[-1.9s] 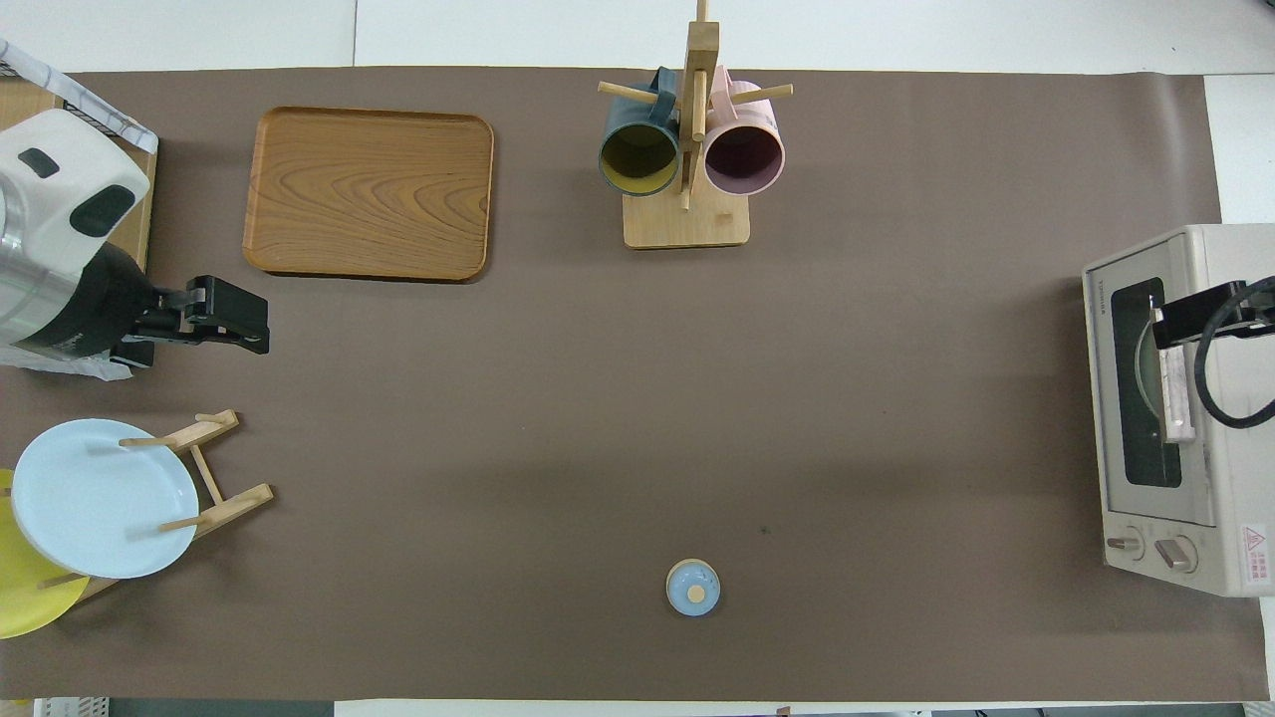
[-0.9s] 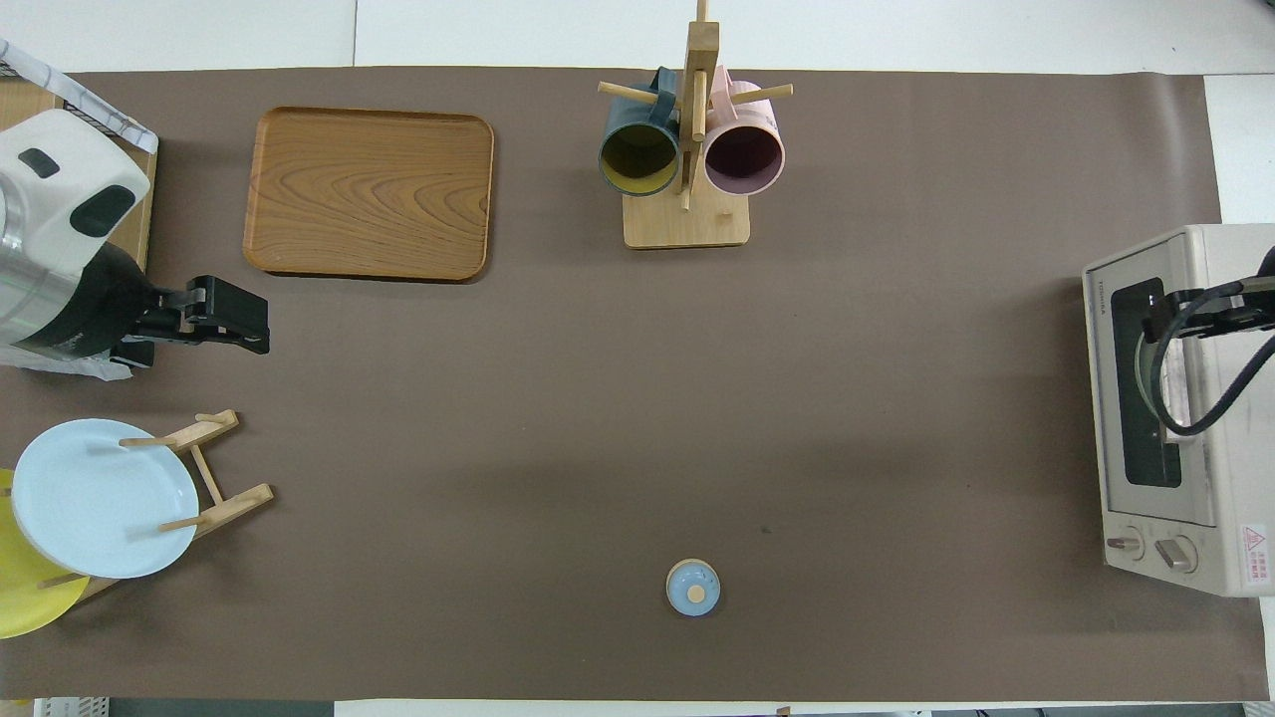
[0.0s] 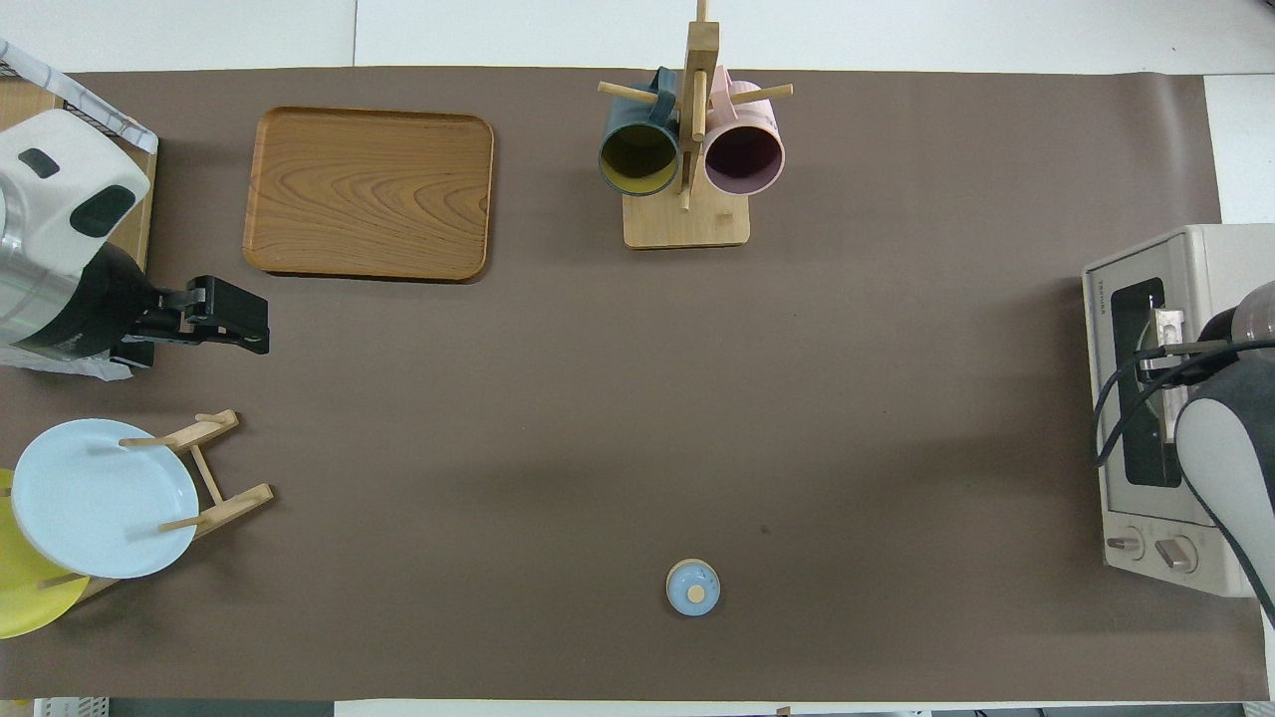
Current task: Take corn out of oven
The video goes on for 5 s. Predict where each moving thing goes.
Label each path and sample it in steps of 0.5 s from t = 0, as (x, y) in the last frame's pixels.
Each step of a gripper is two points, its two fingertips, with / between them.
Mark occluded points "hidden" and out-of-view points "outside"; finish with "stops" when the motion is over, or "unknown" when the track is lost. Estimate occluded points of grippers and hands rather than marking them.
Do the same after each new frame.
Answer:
toaster oven door: (1150, 374) (1150, 374) (1133, 375) (1086, 380) (1049, 386) (1041, 388) stops
light green plate: hidden hidden hidden (1187, 363) hidden hidden hidden hidden hidden (1131, 361) (1128, 361)
yellow corn cob: hidden hidden hidden (1175, 363) hidden hidden hidden hidden hidden hidden (1108, 366)
robot's right gripper: (1166, 377)/(1165, 377) (1179, 379)/(1178, 379) (1162, 376)/(1161, 377) (1060, 369)/(1059, 369) (973, 363)/(973, 364) (959, 368)/(958, 368) (947, 373)/(946, 373) (1010, 358)/(988, 359) (1084, 359)/(1047, 362) (1076, 365)/(1042, 367) (1060, 379)/(1057, 379)

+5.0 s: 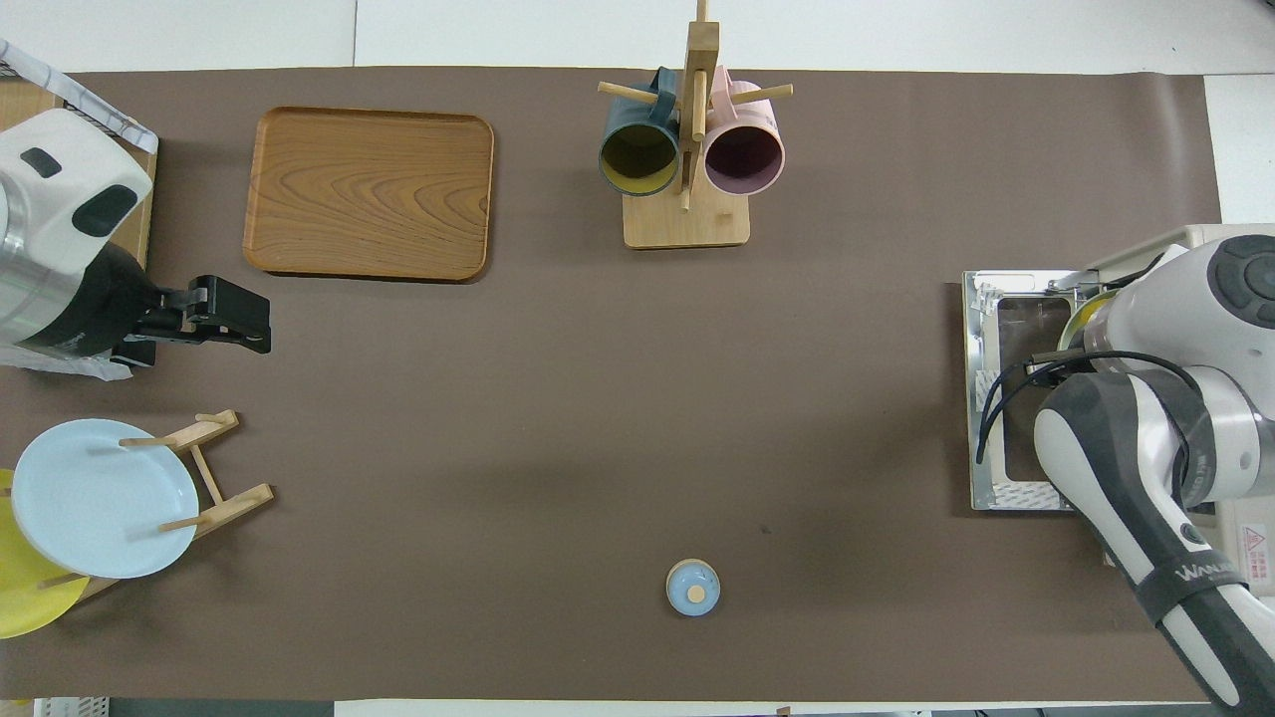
light green plate: (1128, 361) hidden hidden hidden (637, 384) (597, 421) (590, 436) stops
yellow corn cob: (1108, 366) hidden hidden hidden (665, 380) (622, 418) (604, 437) stops
robot's left gripper: (253, 335)/(143, 349) (254, 333)/(144, 347) (254, 331)/(145, 344) (255, 328)/(146, 341) (257, 312)/(149, 326) (270, 313)/(163, 326) (283, 315)/(178, 328) (284, 312)/(180, 325) (402, 330)/(306, 341) (575, 392)/(493, 399) (626, 409)/(554, 420)
robot's right gripper: (1059, 378)/(1057, 378) (1035, 360)/(1032, 360) (900, 337)/(897, 337) (748, 339)/(745, 340) (608, 382)/(606, 382) (511, 425)/(509, 425) (524, 422)/(495, 420) (601, 347)/(566, 344) (868, 322)/(828, 319) (953, 325)/(925, 323) (971, 324)/(970, 324)

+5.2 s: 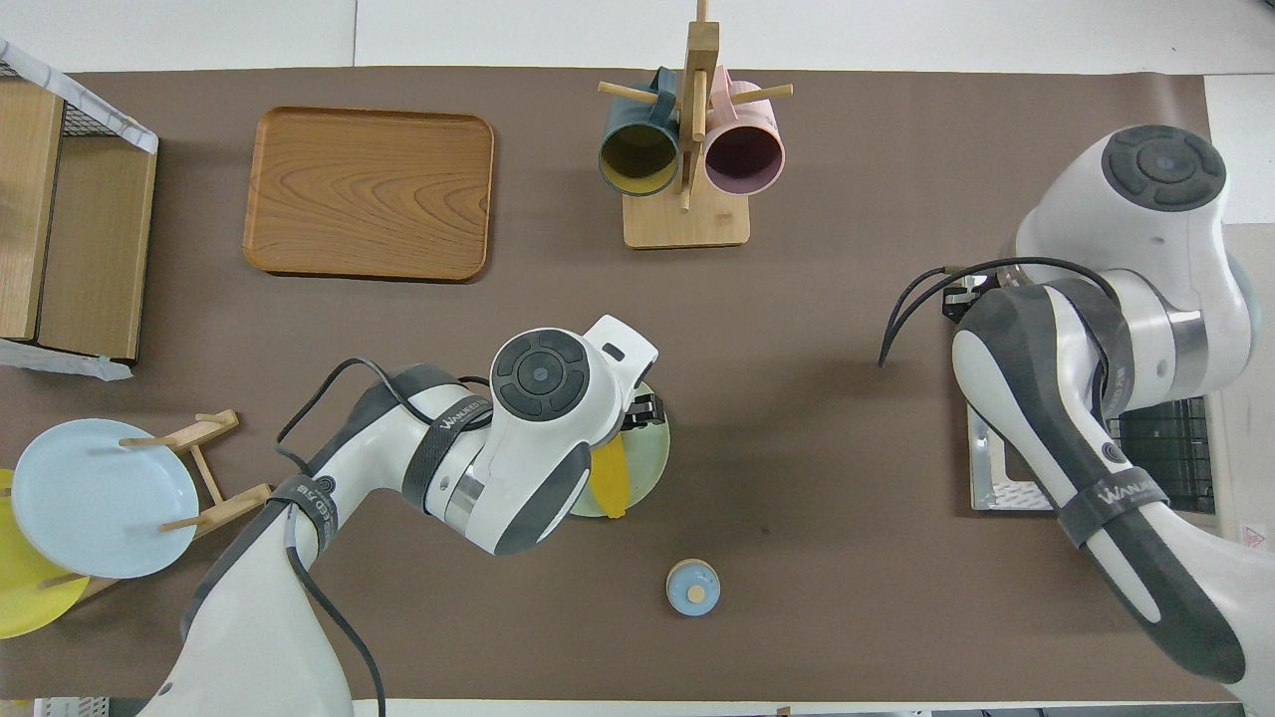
toaster oven door: (1034, 390) (1034, 390) (1034, 390) (1034, 390) (1034, 390) hidden (1150, 374) stops
yellow corn cob: (606, 442) (606, 442) (602, 444) (552, 393) (415, 265) (392, 205) (380, 197) (381, 195) (394, 189) stops
robot's left gripper: (635, 412)/(565, 423) (629, 402)/(560, 414) (614, 407)/(575, 414) (566, 353)/(526, 361) (429, 227)/(386, 234) (405, 171)/(365, 177) (395, 167)/(358, 173) (393, 165)/(357, 170) (397, 144)/(329, 154) (304, 152)/(216, 166) (222, 269)/(112, 287)
robot's right gripper: (981, 331)/(981, 331) (996, 357)/(995, 357) (956, 369)/(955, 369) (953, 376)/(953, 376) (958, 383)/(957, 383) (994, 379)/(993, 379) (1190, 364)/(1189, 364) (1154, 342)/(1152, 342) (1127, 317)/(1069, 320) (1171, 323)/(1071, 329) (1174, 323)/(1069, 329)

